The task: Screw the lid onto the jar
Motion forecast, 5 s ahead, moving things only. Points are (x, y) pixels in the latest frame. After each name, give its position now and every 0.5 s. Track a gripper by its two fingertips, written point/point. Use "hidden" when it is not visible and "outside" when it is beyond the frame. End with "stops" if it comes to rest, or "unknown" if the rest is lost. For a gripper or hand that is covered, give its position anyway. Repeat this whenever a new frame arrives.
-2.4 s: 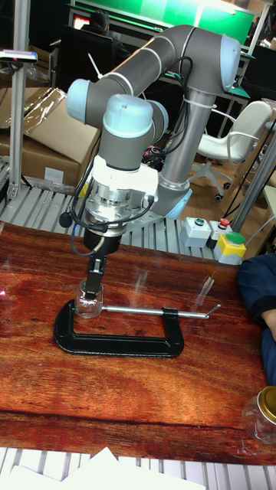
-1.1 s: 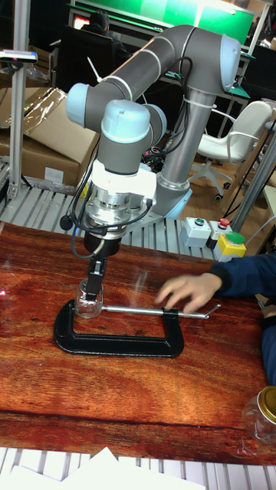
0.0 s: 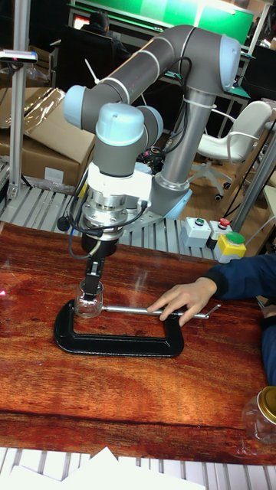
black two-finger gripper: (89, 300)/(94, 283) (88, 299)/(94, 283) (88, 299)/(94, 283) (87, 300)/(95, 284) (85, 300)/(96, 284) (84, 300)/(97, 285) (83, 300)/(98, 286) (82, 300)/(99, 287) (81, 300)/(100, 288) (80, 300)/(102, 289) (79, 299)/(102, 290)

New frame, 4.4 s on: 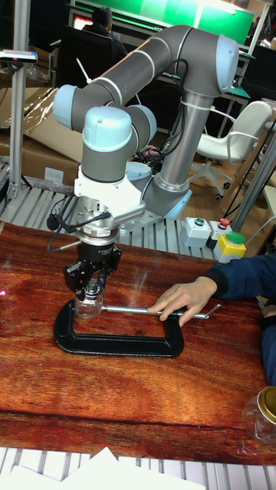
black two-finger gripper: (80, 300)/(101, 289) (80, 299)/(102, 290) (79, 298)/(103, 291) (78, 298)/(106, 290) (77, 297)/(109, 289) (77, 297)/(109, 287) (78, 298)/(107, 284) (80, 298)/(104, 280) (82, 298)/(102, 278) (84, 299)/(100, 278) (85, 300)/(99, 278)

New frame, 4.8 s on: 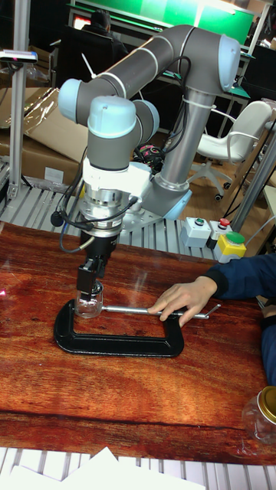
black two-finger gripper: (85, 299)/(100, 277) (86, 300)/(98, 278) (86, 301)/(96, 279) (86, 300)/(96, 280) (87, 300)/(95, 282) (87, 300)/(95, 283) (85, 299)/(97, 284) (84, 299)/(98, 285) (83, 300)/(99, 286) (82, 299)/(100, 287) (80, 296)/(100, 286)

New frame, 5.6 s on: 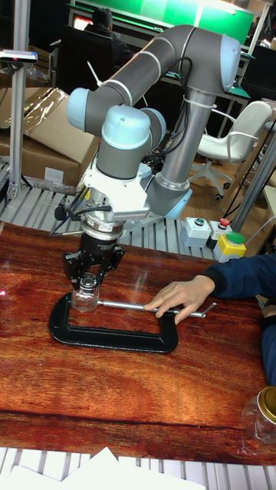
black two-finger gripper: (76, 290)/(100, 284) (71, 292)/(106, 285) (75, 293)/(110, 281) (81, 293)/(111, 276) (84, 294)/(102, 274) (86, 295)/(96, 274) (85, 297)/(94, 276) (84, 298)/(92, 279) (83, 297)/(92, 280) (81, 297)/(93, 281) (80, 296)/(94, 281)

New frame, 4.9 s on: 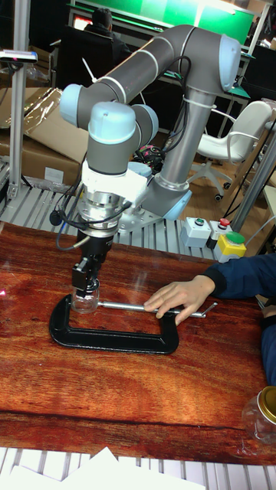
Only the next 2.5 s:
black two-finger gripper: (80, 296)/(94, 282) (80, 294)/(96, 281) (79, 292)/(99, 280) (81, 288)/(101, 278) (86, 280)/(104, 273) (91, 271)/(107, 268)

